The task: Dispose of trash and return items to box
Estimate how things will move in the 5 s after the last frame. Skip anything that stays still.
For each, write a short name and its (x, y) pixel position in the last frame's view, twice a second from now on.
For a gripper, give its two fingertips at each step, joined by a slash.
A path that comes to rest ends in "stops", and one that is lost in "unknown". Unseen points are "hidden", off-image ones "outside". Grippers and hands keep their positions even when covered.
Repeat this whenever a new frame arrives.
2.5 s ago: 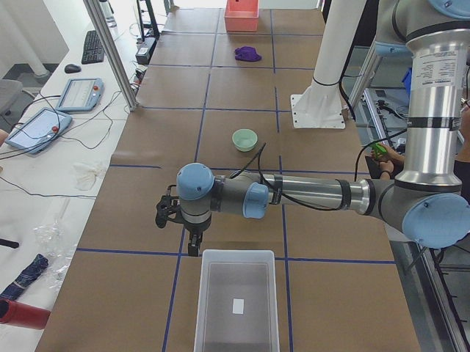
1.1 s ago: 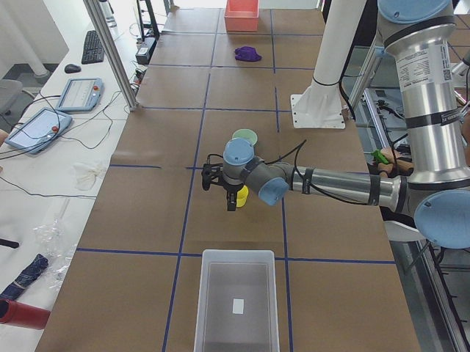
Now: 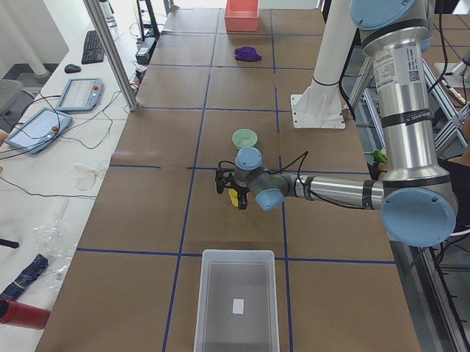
yellow cup: (239, 196) (239, 192) (239, 187) (235, 179) (223, 180) (205, 194) (193, 211) (199, 233) (204, 254) (211, 271) (222, 273)
purple cloth: (248, 54) (248, 54) (248, 54) (248, 54) (248, 54) (248, 54) (247, 53) (245, 49) (244, 45) (242, 38) (239, 22)
robot's left gripper: (240, 206)/(239, 189) (239, 206)/(238, 195) (239, 197)/(239, 197) (237, 184)/(236, 184) (223, 181)/(223, 180) (203, 192)/(203, 191) (182, 225)/(182, 224) (178, 255)/(178, 255) (188, 274)/(189, 273) (215, 278)/(215, 277) (229, 275)/(229, 274)
robot's right gripper: outside outside outside (233, 8)/(233, 3) (234, 25)/(235, 21) (239, 42)/(242, 37) (247, 55)/(249, 49) (250, 56)/(252, 51) (249, 48)/(249, 48) (242, 33)/(242, 33) (237, 10)/(237, 10)

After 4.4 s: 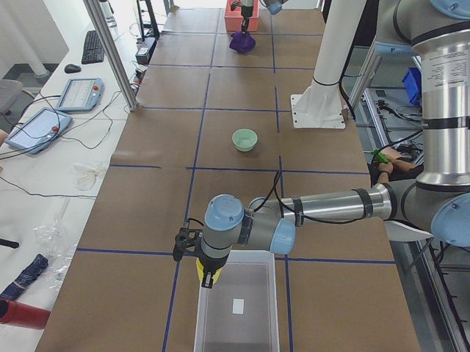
yellow cup: (209, 271) (219, 272) (230, 274) (235, 275) stops
purple cloth: (242, 43) (239, 26) (236, 10) hidden hidden hidden (244, 4) (244, 14) stops
robot's left gripper: (208, 279)/(208, 278) (227, 274)/(227, 274) (232, 279)/(233, 278) (229, 285)/(232, 273) (209, 254)/(219, 231) (204, 211)/(211, 190) (218, 189)/(222, 169) (227, 173)/(229, 154) (235, 165)/(235, 147) (237, 159)/(236, 143) (242, 153)/(241, 138)
robot's right gripper: (244, 38)/(244, 37) (238, 16)/(238, 16) outside outside outside outside outside outside (234, 4)/outside (231, 8)/(233, 3) (230, 11)/(231, 5)

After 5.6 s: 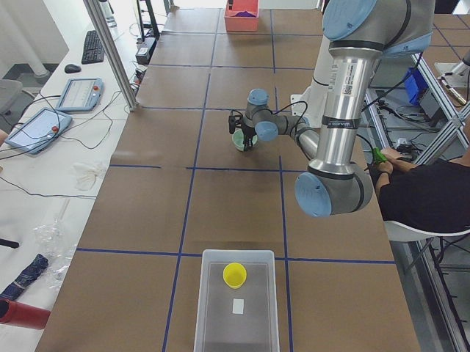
light green bowl: (245, 140) (235, 139) (225, 138) (215, 151) (202, 202) (205, 247) (217, 288) (229, 329) (230, 335) stops
robot's left gripper: (245, 152)/(245, 143) (246, 144)/(246, 143) (234, 137)/(234, 136) (215, 154)/(215, 154) (200, 201)/(200, 200) (193, 274)/(194, 274) (219, 316)/(219, 315) (225, 332)/(226, 327) (215, 328)/(223, 300) (207, 293)/(213, 264) (211, 266)/(215, 239)

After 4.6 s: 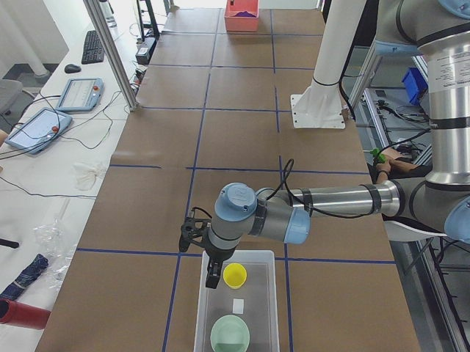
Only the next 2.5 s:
robot's left gripper: (209, 283)/(215, 254) (209, 262)/(213, 235) (205, 258)/(210, 231) stops

